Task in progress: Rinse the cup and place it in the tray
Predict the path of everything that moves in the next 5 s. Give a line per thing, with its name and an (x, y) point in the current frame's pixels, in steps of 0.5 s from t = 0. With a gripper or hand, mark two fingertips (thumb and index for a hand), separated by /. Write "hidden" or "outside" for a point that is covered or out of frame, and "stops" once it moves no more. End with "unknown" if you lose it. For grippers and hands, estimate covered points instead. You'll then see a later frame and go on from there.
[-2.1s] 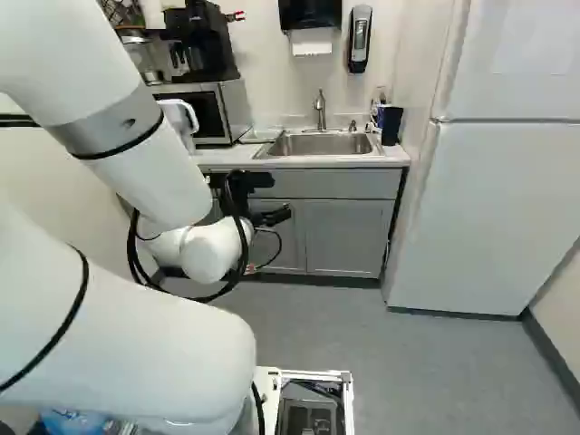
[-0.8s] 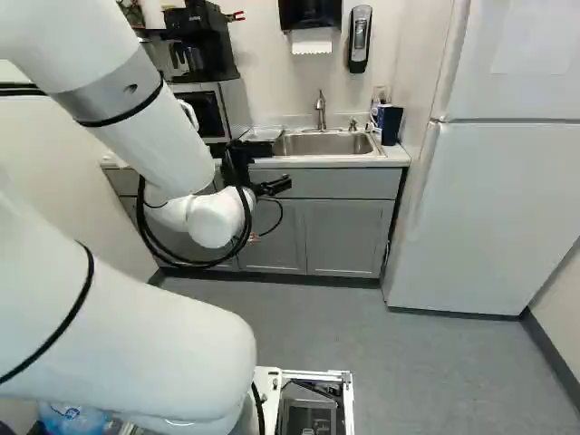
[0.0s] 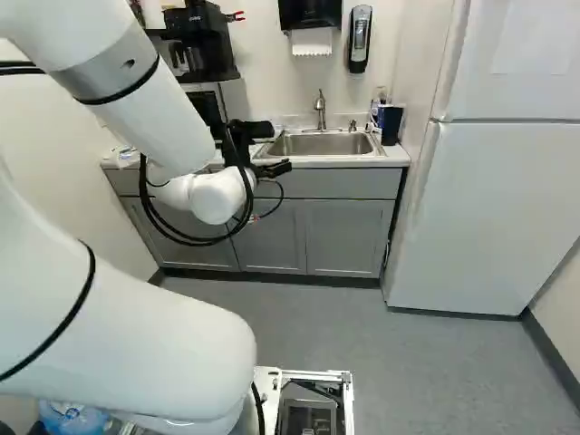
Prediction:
black robot gripper: (238, 164)/(290, 165) (238, 154)/(290, 155) (238, 145)/(290, 146) (238, 137)/(290, 138) (238, 131)/(290, 132) (238, 124)/(290, 125) (238, 116)/(290, 117) (238, 109)/(289, 109) (237, 99)/(289, 100) (237, 91)/(288, 91) (237, 90)/(288, 90)

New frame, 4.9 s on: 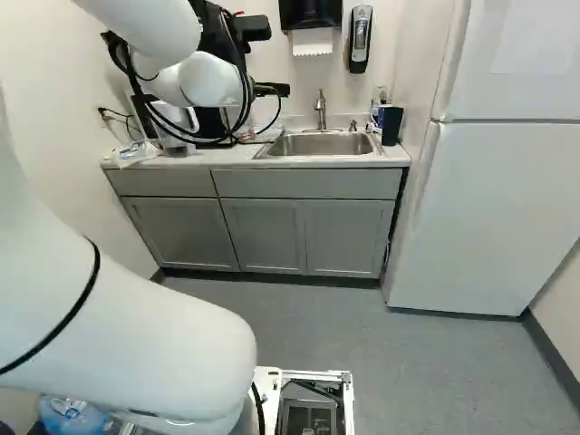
dark tumbler cup: (391, 125) (397, 128) (394, 130) (376, 130) (355, 131) (342, 132) (331, 134) (330, 136) (330, 138) (329, 140) (327, 142)
metal faucet handle: (321, 96) (323, 95) (314, 97) (293, 98) (271, 101) (257, 103) (245, 105) (240, 107) (235, 108) (232, 109) (227, 110)

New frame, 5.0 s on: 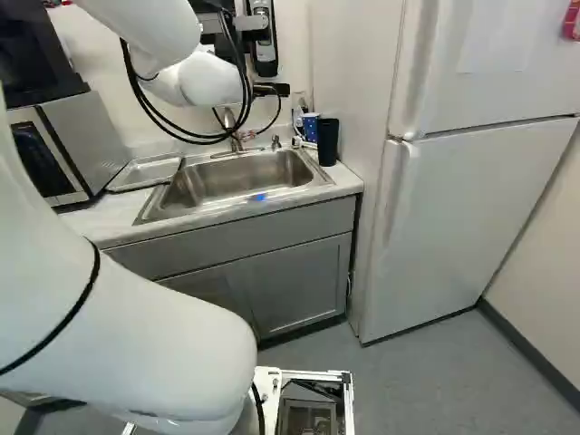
black robot gripper: (237, 90)/(288, 90) (237, 90)/(288, 90) (235, 89)/(286, 89) (234, 88)/(284, 88) (231, 89)/(278, 89) (226, 90)/(270, 90) (223, 93)/(266, 93) (223, 94)/(265, 94) (224, 94)/(265, 94) (223, 94)/(264, 93) (222, 90)/(262, 89)
human hand on the left: outside outside outside outside (578, 256)/(551, 247) (578, 235)/(536, 225) (578, 221)/(523, 213) (578, 220)/(516, 212) (578, 222)/(510, 214) (578, 224)/(504, 215) (578, 225)/(499, 215)
human hand on the right: outside outside outside outside (578, 154)/(559, 186) (578, 140)/(537, 171) (578, 134)/(523, 164) (578, 137)/(516, 165) (577, 140)/(510, 167) (575, 144)/(505, 168) (567, 144)/(501, 167)

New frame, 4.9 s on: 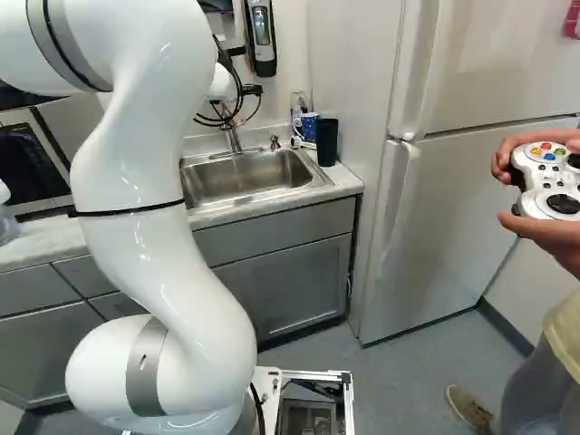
black robot gripper: (222, 91)/(262, 90) (221, 87)/(261, 86) (217, 88)/(258, 87) (212, 89)/(254, 88) (208, 94)/(252, 93) (207, 107)/(254, 106) (209, 121)/(259, 119) (211, 133)/(261, 130) (215, 137)/(264, 134) (222, 140)/(272, 137) (237, 140)/(289, 138)
human hand on the left: (578, 225)/(499, 215) (578, 225)/(498, 217) (578, 227)/(502, 218) (578, 229)/(507, 220) (578, 232)/(506, 222) (578, 231)/(501, 223) (578, 228)/(502, 221) (578, 225)/(503, 217) (578, 220)/(502, 214) (578, 214)/(499, 210) (578, 193)/(493, 209)

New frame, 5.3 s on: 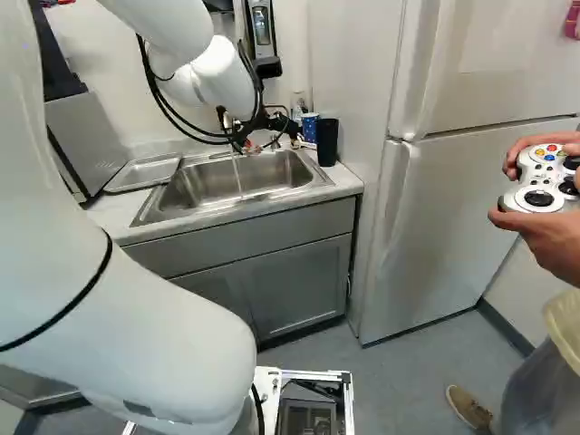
black robot gripper: (247, 139)/(299, 138) (265, 139)/(315, 140) (280, 139)/(328, 143) (288, 142)/(333, 147) (296, 145)/(338, 152) (301, 151)/(341, 157) (302, 152)/(342, 157) (302, 148)/(343, 153) (305, 143)/(345, 149) (306, 140)/(345, 145) (306, 138)/(343, 142)
human hand on the left: (577, 174)/(490, 211) (571, 172)/(485, 214) (564, 172)/(481, 216) (557, 178)/(481, 219) (545, 190)/(481, 223) (521, 217)/(478, 224) (523, 217)/(471, 220) (537, 203)/(469, 221) (534, 206)/(470, 222) (536, 208)/(472, 224) (544, 209)/(475, 227)
human hand on the right: (564, 149)/(510, 169) (556, 149)/(507, 168) (550, 150)/(504, 168) (550, 154)/(503, 171) (551, 157)/(503, 174) (555, 160)/(503, 177) (547, 164)/(498, 175) (540, 166)/(493, 176) (539, 169)/(493, 179) (542, 168)/(495, 180) (546, 166)/(498, 181)

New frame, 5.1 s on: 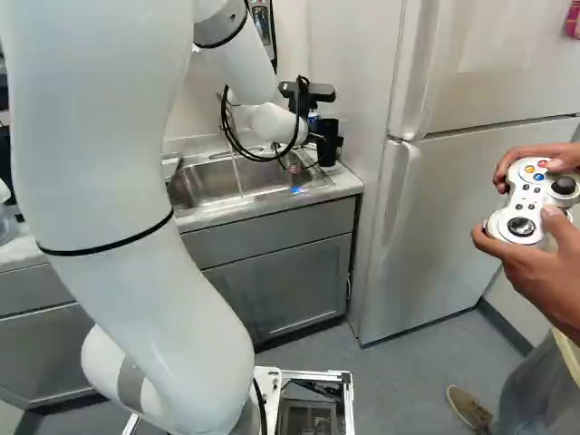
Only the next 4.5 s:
dark tumbler cup: (327, 142) (327, 142) (327, 142) (325, 142) (324, 141) (319, 134) (310, 125) (297, 122) (285, 126) (281, 134)
black robot gripper: (306, 138)/(343, 141) (306, 138)/(343, 141) (306, 138)/(343, 141) (311, 138)/(338, 141) (313, 138)/(336, 140) (308, 131)/(331, 133) (299, 122)/(321, 125) (286, 120)/(308, 122) (275, 125)/(297, 127) (271, 132)/(293, 134)
human hand on the left: (546, 209)/(476, 227) (557, 207)/(483, 229) (565, 207)/(485, 231) (566, 210)/(484, 233) (568, 209)/(484, 233) (574, 219)/(490, 222) (559, 217)/(498, 217) (544, 210)/(505, 224) (555, 218)/(508, 231) (550, 230)/(510, 239)
human hand on the right: (546, 166)/(498, 181) (552, 169)/(503, 182) (555, 171)/(506, 184) (558, 171)/(507, 185) (550, 170)/(508, 185) (562, 158)/(512, 175) (575, 149)/(511, 172) (578, 147)/(510, 178) (578, 150)/(515, 183) (578, 160)/(516, 192)

